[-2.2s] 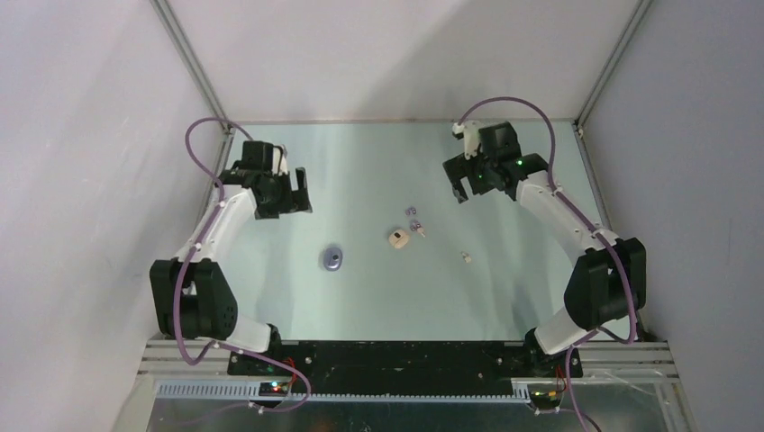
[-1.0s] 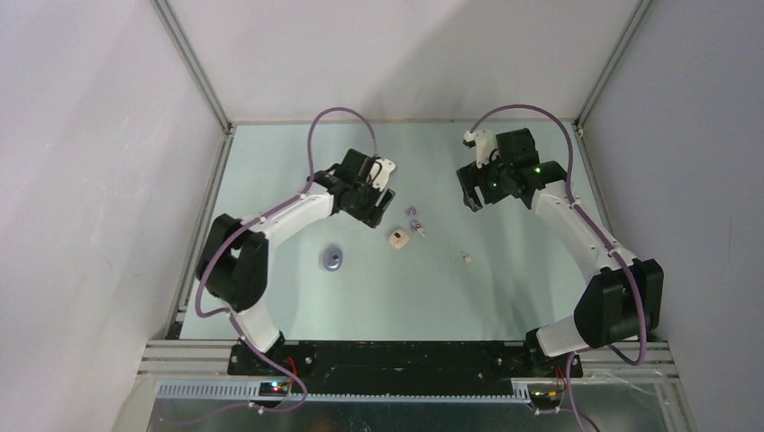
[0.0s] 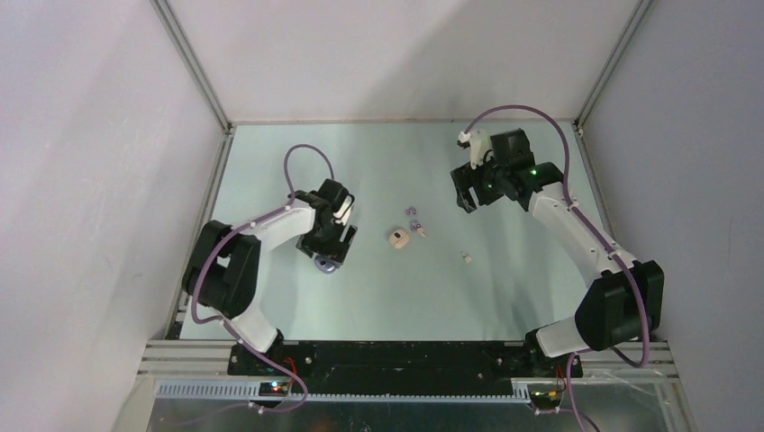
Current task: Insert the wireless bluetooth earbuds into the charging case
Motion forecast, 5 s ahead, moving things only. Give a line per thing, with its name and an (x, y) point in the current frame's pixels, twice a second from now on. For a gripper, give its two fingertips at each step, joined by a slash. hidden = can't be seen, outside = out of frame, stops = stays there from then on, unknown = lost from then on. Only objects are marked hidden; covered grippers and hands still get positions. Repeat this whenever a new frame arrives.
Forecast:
purple charging case: (327, 263) (328, 263) (328, 263) hidden hidden hidden (375, 185) (378, 180) (380, 176) (385, 171) (389, 157)
robot's left gripper: (313, 255)/(339, 265) (319, 250)/(342, 266) (328, 253)/(320, 280) (334, 250)/(325, 269) (331, 247)/(322, 267) (331, 245)/(326, 260) (352, 198)/(357, 215) (372, 173)/(382, 187) (375, 174)/(385, 188) (372, 170)/(386, 189) (366, 127)/(381, 142)
robot's right gripper: (459, 203)/(482, 189) (460, 202)/(483, 188) (459, 203)/(482, 188) (461, 206)/(484, 191) (461, 205)/(484, 190) (458, 207)/(480, 192) (431, 183)/(450, 173) (388, 183)/(401, 176) (382, 179)/(392, 175) (382, 177)/(386, 176) (414, 147)/(417, 143)

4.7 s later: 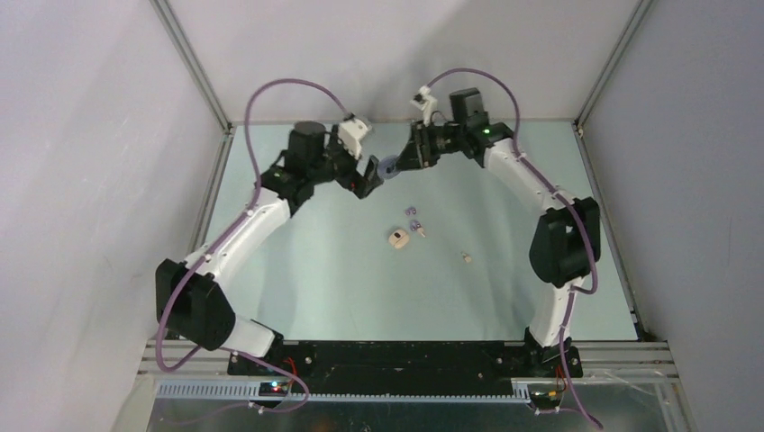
purple charging case: (388, 168) (390, 148) (390, 140) (386, 155) (379, 182) (376, 191) (375, 187) (384, 172) stops
robot's left gripper: (360, 158)/(383, 179) (380, 139)/(389, 151) (388, 147)/(389, 150) (384, 156)/(386, 161) (372, 197)/(374, 206) (370, 188)/(372, 197) (371, 184)/(373, 193) (365, 163)/(377, 185) (375, 161)/(384, 179) (381, 167)/(384, 174) (382, 167)/(385, 173)
robot's right gripper: (393, 168)/(396, 166) (397, 145)/(399, 139) (393, 146)/(394, 140) (405, 155)/(409, 143) (408, 165)/(410, 153) (385, 201)/(385, 184) (382, 193)/(382, 184) (389, 177)/(389, 175) (390, 172)/(391, 168) stops

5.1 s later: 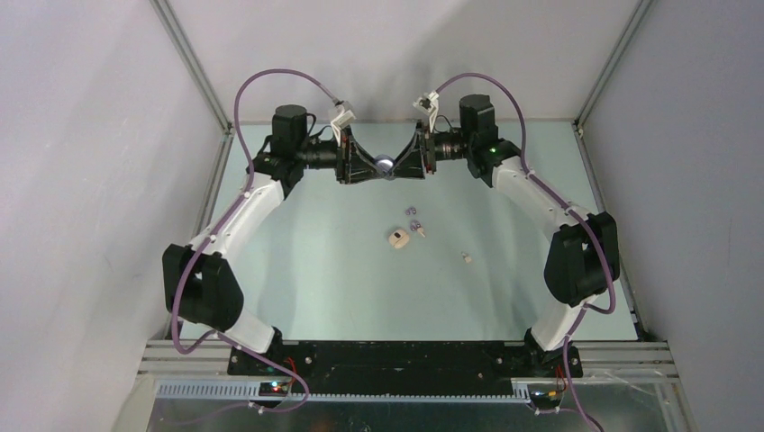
purple charging case: (384, 166) (387, 162) (387, 160) (388, 160) (390, 158) (392, 156) (376, 160) (359, 165) (354, 166) stops
robot's left gripper: (382, 168)/(385, 174) (383, 164)/(385, 172) (384, 159)/(390, 174) (388, 162)/(392, 170) (391, 163)/(392, 168) (392, 163)/(393, 168) (378, 170)/(380, 176) (359, 170)/(363, 175) (351, 170)/(355, 174) stops
robot's right gripper: (389, 173)/(390, 167) (392, 165)/(393, 162) (392, 163)/(393, 160) (390, 165)/(391, 161) (394, 160)/(397, 153) (400, 152)/(404, 145) (436, 152)/(442, 143) (426, 191)/(427, 188) (411, 198)/(411, 195) (410, 206)/(411, 203) (410, 212)/(411, 208)

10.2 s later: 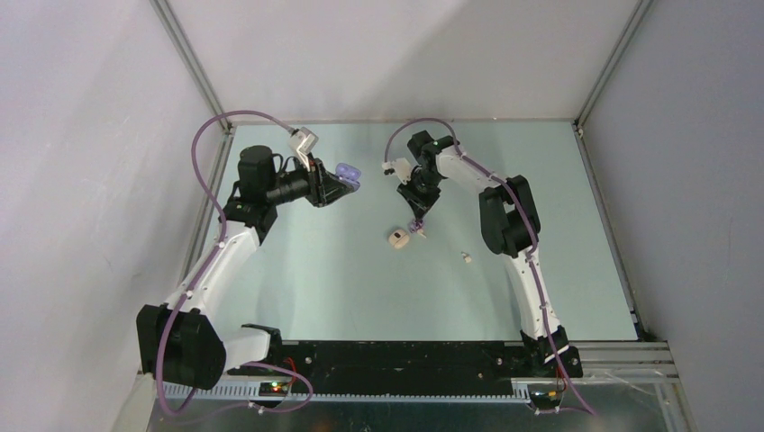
purple charging case: (347, 177) (347, 177) (348, 178) (350, 177) (356, 167) (362, 144) (364, 136) (366, 136) (367, 135) (366, 131) (365, 129)
purple earbud: (419, 223) (420, 229) (422, 226) (424, 204) (416, 161) (400, 130) (384, 132) (380, 131) (377, 129) stops
robot's left gripper: (347, 182)/(352, 186) (347, 183)/(352, 186) (347, 183)/(352, 187) (349, 184)/(354, 187) (357, 172)/(362, 175) (367, 150)/(373, 155) (364, 139)/(371, 146) (366, 141)/(373, 148) (368, 140)/(374, 146) (369, 137)/(376, 143) (365, 134)/(373, 139)
robot's right gripper: (418, 220)/(421, 216) (420, 226)/(423, 222) (422, 227)/(422, 227) (427, 201)/(427, 201) (422, 152)/(422, 152) (406, 117)/(406, 117) (388, 124)/(388, 124) (382, 124)/(382, 124) (382, 122)/(382, 122) stops

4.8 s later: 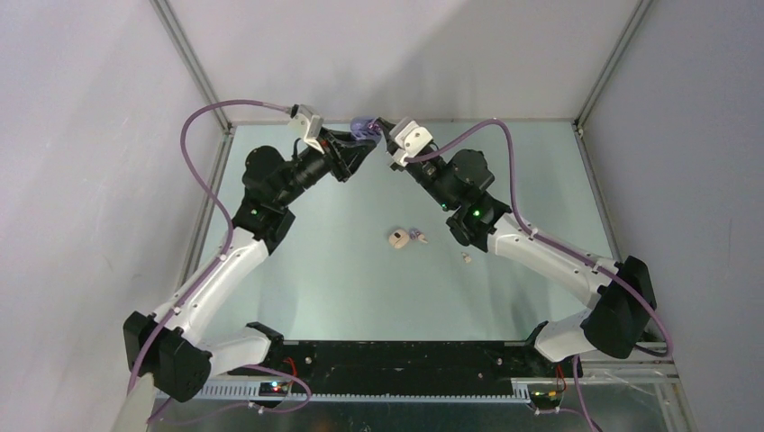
purple charging case: (365, 130) (364, 128) (364, 128) (364, 128) (362, 127) (362, 128) (369, 139) (370, 147) stops
purple earbud: (374, 126) (373, 127) (373, 129) (372, 129) (369, 129) (368, 130) (374, 142) (375, 151) stops
robot's left gripper: (368, 135)/(375, 141) (366, 134)/(373, 140) (367, 134)/(374, 140) (367, 135)/(374, 140) (365, 134)/(373, 139) (365, 134)/(372, 140) (371, 144)/(377, 152) (370, 152)/(376, 162) stops
robot's right gripper: (377, 119)/(377, 119) (378, 121)/(378, 121) (376, 122)/(376, 122) (375, 123)/(375, 123) (371, 127)/(374, 124) (373, 135)/(385, 120) (371, 156)/(392, 128) (368, 165)/(384, 144) (373, 161)/(387, 144) (376, 154)/(387, 143) (377, 152)/(386, 142)

